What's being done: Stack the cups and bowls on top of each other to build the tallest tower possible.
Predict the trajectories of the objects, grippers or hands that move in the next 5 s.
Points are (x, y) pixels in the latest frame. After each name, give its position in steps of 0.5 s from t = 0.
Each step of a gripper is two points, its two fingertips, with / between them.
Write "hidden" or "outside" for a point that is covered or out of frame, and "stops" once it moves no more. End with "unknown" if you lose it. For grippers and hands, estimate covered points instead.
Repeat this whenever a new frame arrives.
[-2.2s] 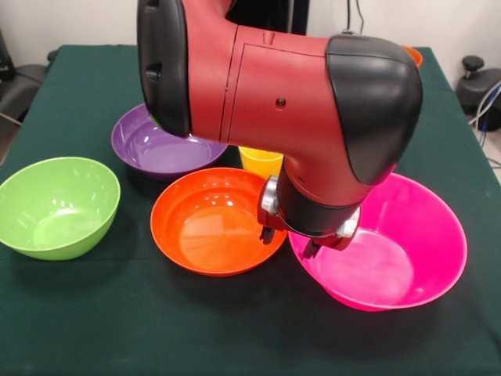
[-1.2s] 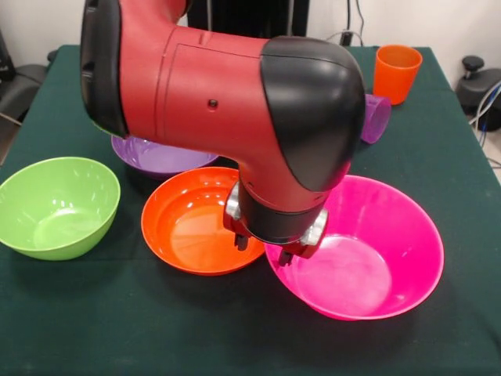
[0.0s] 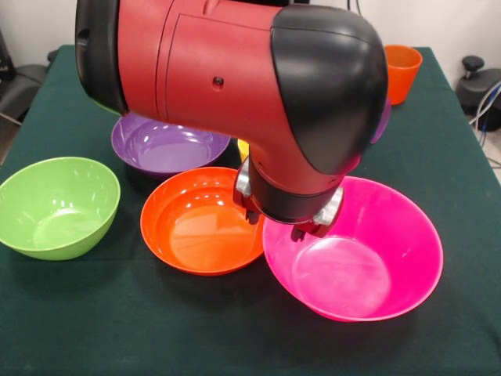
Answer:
robot gripper: (252, 222)/(297, 240) (246, 218)/(292, 236) (224, 216)/(272, 233) (187, 218)/(236, 234) (160, 221)/(210, 234) (159, 214)/(208, 226) (146, 195)/(192, 207) (111, 173)/(157, 186) (106, 173)/(151, 186) (119, 167)/(162, 179) (131, 173)/(174, 181)

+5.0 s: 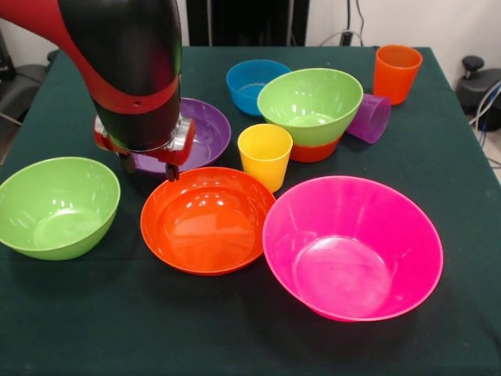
robot gripper: (130, 172)/(173, 181) (144, 180)/(186, 186) (153, 184)/(194, 190) (154, 186)/(194, 191) (147, 186)/(187, 192) (140, 189)/(181, 197) (146, 201)/(186, 209) (147, 208)/(187, 216) stops

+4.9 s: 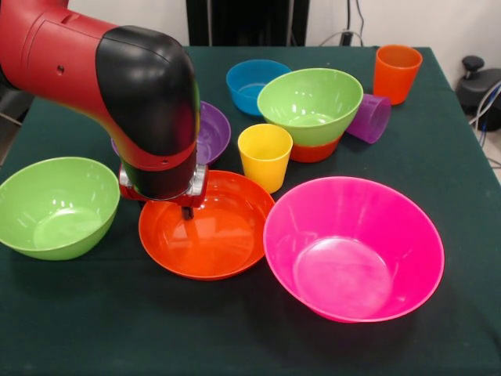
robot gripper: (147, 211)/(188, 219) (147, 211)/(188, 219) (147, 211)/(188, 219) (147, 211)/(188, 219) (147, 211)/(188, 219) (147, 211)/(188, 219) (147, 211)/(188, 219) (146, 212)/(187, 221) (136, 223)/(179, 232) stops

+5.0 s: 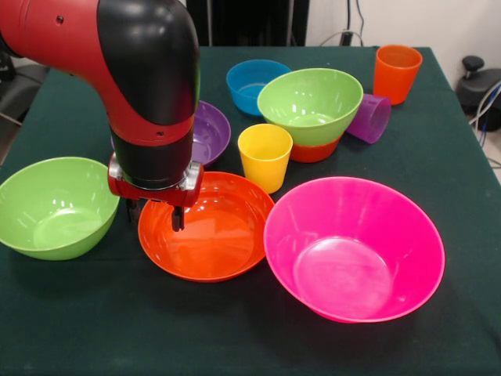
robot gripper: (133, 222)/(178, 230) (133, 222)/(178, 230) (133, 222)/(178, 230) (133, 222)/(178, 230) (133, 222)/(178, 230) (132, 222)/(177, 231) (127, 222)/(171, 231) (122, 222)/(166, 231) (122, 223)/(165, 232) (127, 226)/(161, 233) (126, 228)/(167, 236)

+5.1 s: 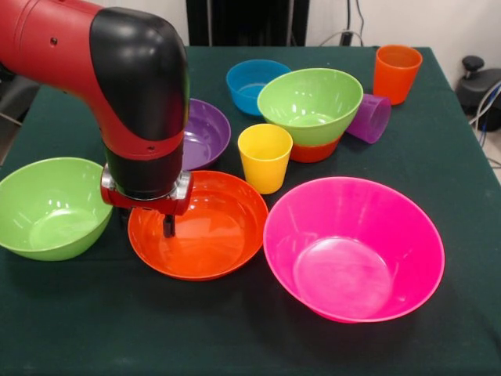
shallow orange bowl: (199, 225) (199, 225) (199, 225) (199, 226) (200, 226) (203, 226) (203, 226) (204, 222) (213, 212) (220, 201) (225, 189)
large pink bowl: (354, 249) (354, 249) (354, 249) (354, 249) (354, 249) (354, 249) (354, 249) (354, 249) (354, 249) (357, 250) (365, 250)
robot gripper: (125, 228)/(169, 237) (125, 228)/(169, 237) (125, 228)/(169, 237) (124, 230)/(168, 238) (128, 230)/(166, 238) (132, 232)/(159, 237) (131, 232)/(157, 237) (132, 223)/(157, 228) (146, 201)/(164, 204) (156, 181)/(172, 185) (159, 169)/(176, 172)

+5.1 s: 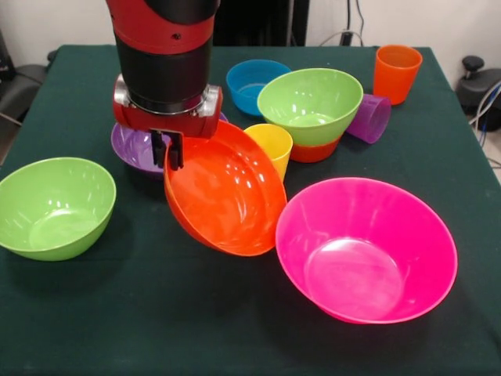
shallow orange bowl: (225, 186) (215, 151) (222, 132) (252, 116) (288, 108) (303, 95) (304, 70) (306, 60) (317, 56) (326, 55) (311, 56)
robot gripper: (160, 166)/(176, 169) (148, 133)/(164, 136) (154, 113)/(171, 117) (185, 98)/(202, 102) (221, 93)/(238, 97) (237, 83)/(254, 87) (238, 58)/(255, 62) (241, 48)/(258, 52) (251, 45)/(268, 49) (260, 43)/(276, 47) (247, 45)/(262, 49)

